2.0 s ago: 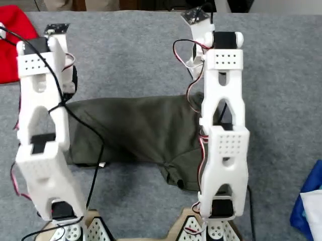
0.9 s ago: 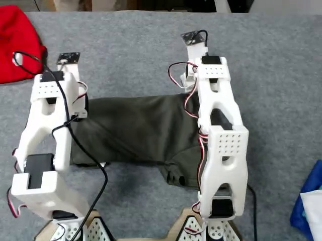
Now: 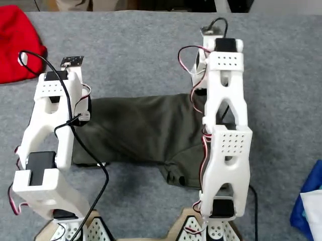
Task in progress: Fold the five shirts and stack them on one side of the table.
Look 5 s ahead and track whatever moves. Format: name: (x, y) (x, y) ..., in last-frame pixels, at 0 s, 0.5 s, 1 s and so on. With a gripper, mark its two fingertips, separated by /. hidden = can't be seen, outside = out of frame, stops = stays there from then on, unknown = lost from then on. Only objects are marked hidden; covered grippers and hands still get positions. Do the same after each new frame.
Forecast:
dark olive shirt: (152, 135) (152, 135) (152, 135) (151, 131) (150, 130) (148, 129) (148, 128) (148, 126) (147, 125) stops
left gripper: (75, 126)/(80, 125) (75, 126)/(80, 125) (75, 126)/(80, 125) (75, 126)/(80, 125) (71, 124)/(77, 123) (66, 114)/(74, 113) (65, 111)/(73, 109) (67, 111)/(74, 109) (64, 109)/(71, 107) (57, 108)/(65, 106) (37, 131)/(47, 130)
right gripper: (198, 97)/(208, 97) (196, 109)/(207, 108) (197, 119)/(206, 117) (196, 115)/(204, 113) (199, 113)/(207, 111) (202, 114)/(210, 112) (206, 126)/(213, 122) (206, 146)/(213, 140) (204, 163)/(210, 156) (203, 177)/(208, 167) (193, 184)/(196, 173)

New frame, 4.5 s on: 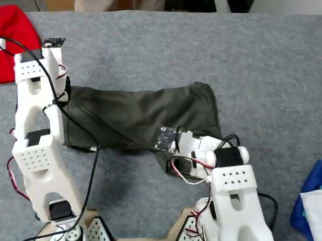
dark olive shirt: (146, 124) (145, 124) (144, 124) (144, 124) (144, 123) (142, 121) (141, 120) (140, 118) (138, 117) stops
left gripper: (57, 108)/(65, 106) (37, 131)/(47, 130) (22, 148)/(34, 146) (18, 151)/(30, 149) (18, 152)/(30, 150) (18, 152)/(30, 150) (19, 153)/(31, 151) (19, 153)/(31, 151) (19, 153)/(31, 151) (22, 149)/(36, 147) (39, 128)/(59, 123)
right gripper: (203, 177)/(208, 167) (193, 184)/(196, 173) (190, 188)/(193, 177) (194, 187)/(197, 177) (191, 181)/(193, 174) (190, 169)/(191, 164) (189, 152)/(191, 147) (192, 137)/(193, 132) (196, 124)/(197, 118) (202, 117)/(203, 111) (216, 140)/(218, 130)

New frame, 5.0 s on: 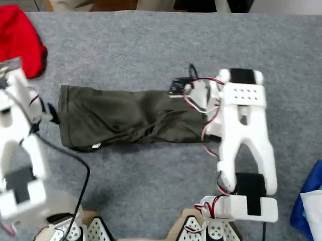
dark olive shirt: (137, 116) (137, 116) (136, 117) (114, 119) (104, 119) (120, 118) (131, 117) (136, 117) stops
left gripper: (39, 128)/(59, 123) (56, 125)/(72, 118) (65, 123)/(73, 118) (38, 120)/(43, 117) (39, 114)/(43, 111) (86, 104)/(91, 103) (124, 102)/(129, 103) (149, 107)/(154, 108) (167, 112)/(175, 113) (151, 103)/(162, 105) (113, 90)/(123, 90)
right gripper: (216, 140)/(218, 130) (224, 144)/(227, 135) (227, 146)/(231, 137) (228, 145)/(232, 136) (229, 149)/(233, 140) (238, 157)/(243, 148) (247, 164)/(253, 155) (251, 170)/(258, 162) (254, 174)/(261, 166) (246, 170)/(252, 161) (214, 150)/(220, 141)

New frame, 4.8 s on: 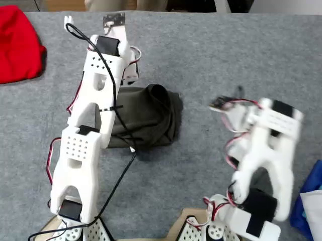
left gripper: (119, 86)/(130, 86) (103, 96)/(111, 95) (93, 102)/(100, 101) (94, 102)/(100, 101) (88, 102)/(95, 101) (75, 105)/(84, 103) (62, 108)/(72, 106) (40, 130)/(50, 127) (55, 116)/(66, 114) (90, 108)/(100, 107) (95, 105)/(104, 104)
right gripper: (233, 164)/(238, 154) (185, 129)/(194, 121) (159, 105)/(167, 99) (168, 98)/(173, 94) (170, 103)/(177, 98) (159, 120)/(167, 114) (147, 138)/(157, 131) (139, 137)/(149, 129) (155, 128)/(164, 119) (155, 129)/(164, 120) (149, 129)/(158, 120)

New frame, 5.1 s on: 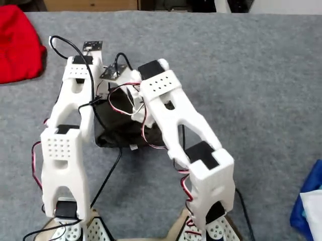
dark olive shirt: (138, 115) (138, 116) (138, 117) (138, 117) (138, 117) (138, 117) (138, 117) (143, 114) (152, 101) (154, 97) (154, 96)
left gripper: (95, 104)/(103, 104) (98, 103)/(105, 103) (98, 105)/(105, 104) (88, 96)/(97, 95) (68, 107)/(80, 107) (57, 116)/(69, 115) (49, 124)/(61, 122) (47, 126)/(59, 124) (49, 128)/(61, 126) (48, 129)/(60, 127) (47, 131)/(59, 128)
right gripper: (148, 130)/(156, 120) (148, 145)/(157, 137) (166, 145)/(175, 137) (169, 135)/(179, 128) (152, 135)/(166, 132) (149, 135)/(160, 133) (151, 134)/(157, 132) (166, 126)/(171, 124) (180, 106)/(186, 104) (184, 95)/(193, 94) (184, 88)/(198, 87)

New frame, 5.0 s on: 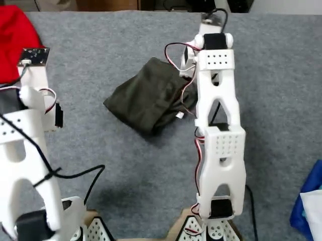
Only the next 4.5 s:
dark olive shirt: (154, 96) (154, 96) (154, 96) (174, 98) (226, 103) (281, 130) (315, 162) (320, 174) hidden hidden
left gripper: (47, 131)/(59, 128) (48, 133)/(60, 131) (48, 136)/(61, 133) stops
right gripper: (184, 88)/(198, 87) (180, 94)/(191, 94) (176, 99)/(184, 100) (194, 102)/(199, 104) (246, 101)/(250, 103) (304, 132)/(307, 135) outside outside outside outside

